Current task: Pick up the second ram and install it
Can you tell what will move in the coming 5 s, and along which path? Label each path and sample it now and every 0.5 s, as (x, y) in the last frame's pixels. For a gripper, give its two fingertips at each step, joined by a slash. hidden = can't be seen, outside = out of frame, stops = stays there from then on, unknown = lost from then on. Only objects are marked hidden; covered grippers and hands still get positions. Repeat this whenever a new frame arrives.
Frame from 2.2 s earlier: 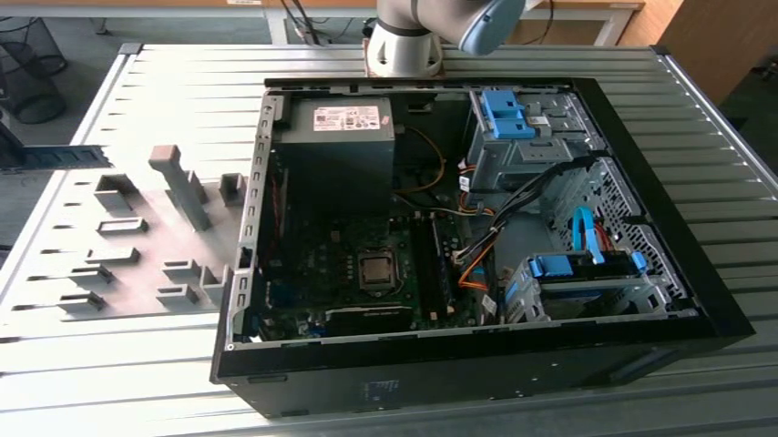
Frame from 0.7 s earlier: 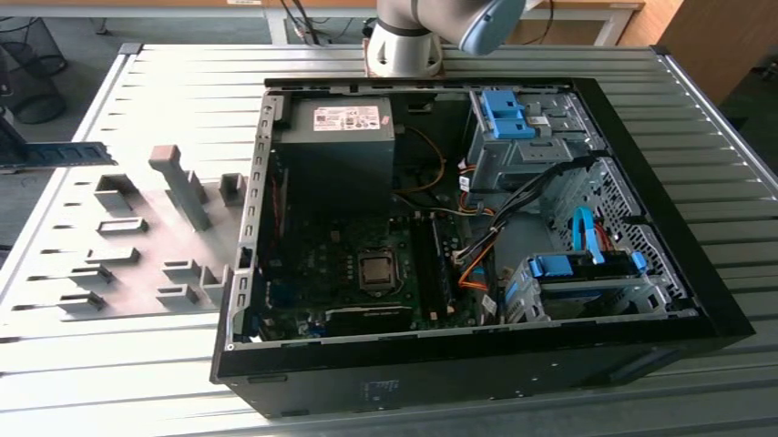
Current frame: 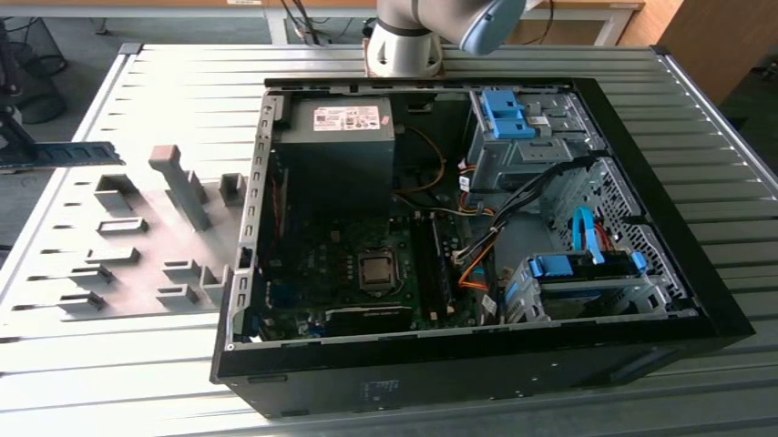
blue RAM stick: (29, 155) (34, 155) (39, 155) (44, 155) (48, 154) (53, 154) (56, 154) (61, 154) (65, 154) (69, 154) (73, 154)
gripper: (34, 165)/(33, 169) (41, 165)/(39, 169) (46, 165)/(44, 168) (51, 165)/(49, 168) (55, 165)/(53, 168) (59, 165)/(57, 168) (62, 165)/(61, 168) (67, 165)/(65, 168) (70, 165)/(68, 168) (73, 164)/(72, 168) (76, 164)/(75, 168)

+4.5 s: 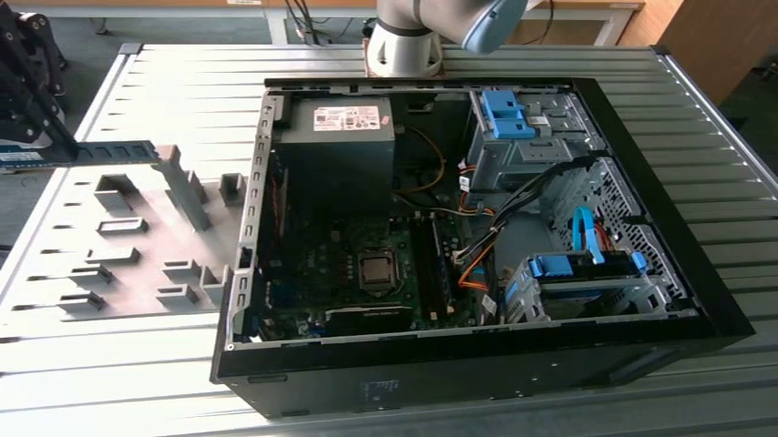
blue RAM stick: (69, 154) (73, 154) (78, 154) (84, 154) (92, 154) (100, 153) (108, 153) (117, 153) (127, 153) (137, 152) (148, 152)
gripper: (73, 164)/(72, 168) (76, 164)/(75, 168) (81, 164)/(80, 167) (89, 164)/(88, 167) (96, 164)/(95, 167) (102, 164)/(101, 167) (110, 164)/(109, 167) (118, 163)/(116, 166) (125, 163)/(124, 166) (134, 163)/(133, 166) (148, 162)/(147, 166)

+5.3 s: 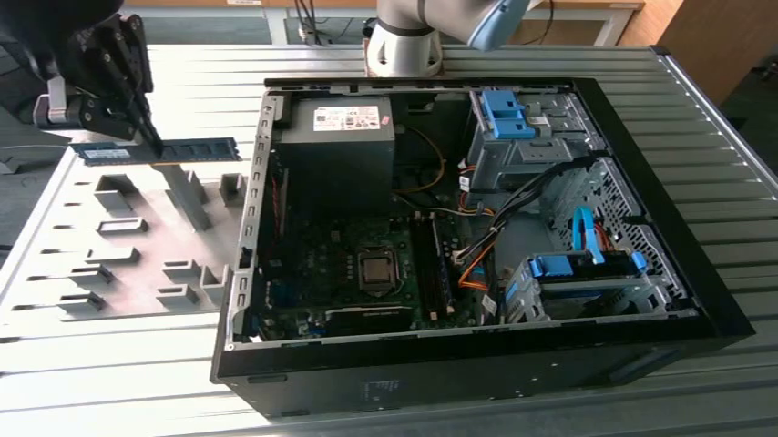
blue RAM stick: (156, 152) (169, 151) (180, 151) (192, 151) (203, 151) (215, 150) (226, 149) (235, 149) (244, 149) (253, 149) (263, 148)
gripper: (156, 162)/(155, 166) (168, 162)/(167, 165) (180, 162)/(179, 165) (191, 161)/(190, 165) (202, 161)/(201, 164) (214, 161)/(213, 164) (224, 160)/(223, 164) (233, 160)/(232, 163) (241, 160)/(241, 163) (249, 160)/(249, 163) (259, 160)/(258, 163)

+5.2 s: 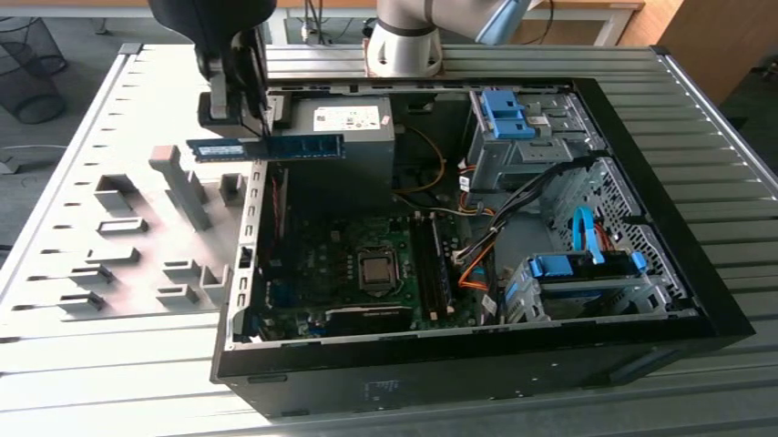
blue RAM stick: (266, 148) (276, 148) (285, 147) (295, 147) (305, 146) (316, 146) (327, 146) (337, 146) (346, 146) (359, 146) (369, 145)
gripper: (263, 160)/(262, 163) (272, 159)/(272, 162) (282, 159)/(281, 162) (291, 159)/(291, 162) (300, 158)/(300, 161) (310, 158)/(310, 161) (321, 158)/(321, 161) (331, 158)/(331, 161) (341, 157)/(341, 160) (351, 157)/(351, 160) (361, 157)/(362, 160)

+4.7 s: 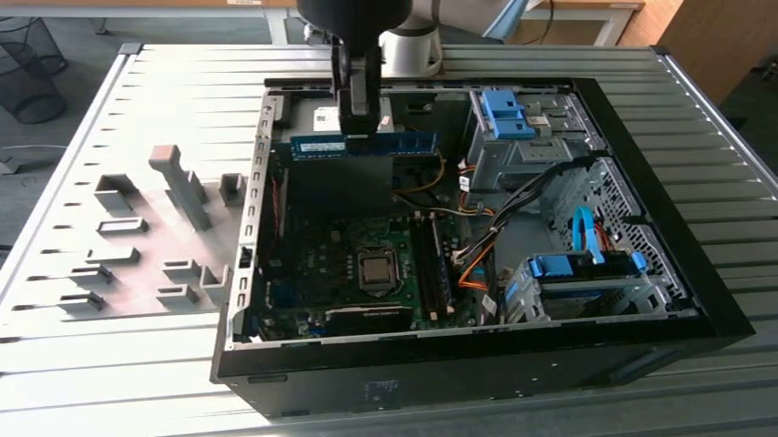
blue RAM stick: (363, 146) (373, 145) (384, 144) (396, 144) (416, 144) (432, 143) (444, 143) (453, 143) stops
gripper: (355, 157)/(355, 160) (365, 157)/(366, 160) (376, 156)/(377, 159) (389, 156)/(389, 159) (405, 155)/(405, 158) (422, 155)/(423, 158) (438, 155)/(439, 158) (443, 154)/(444, 157) stops

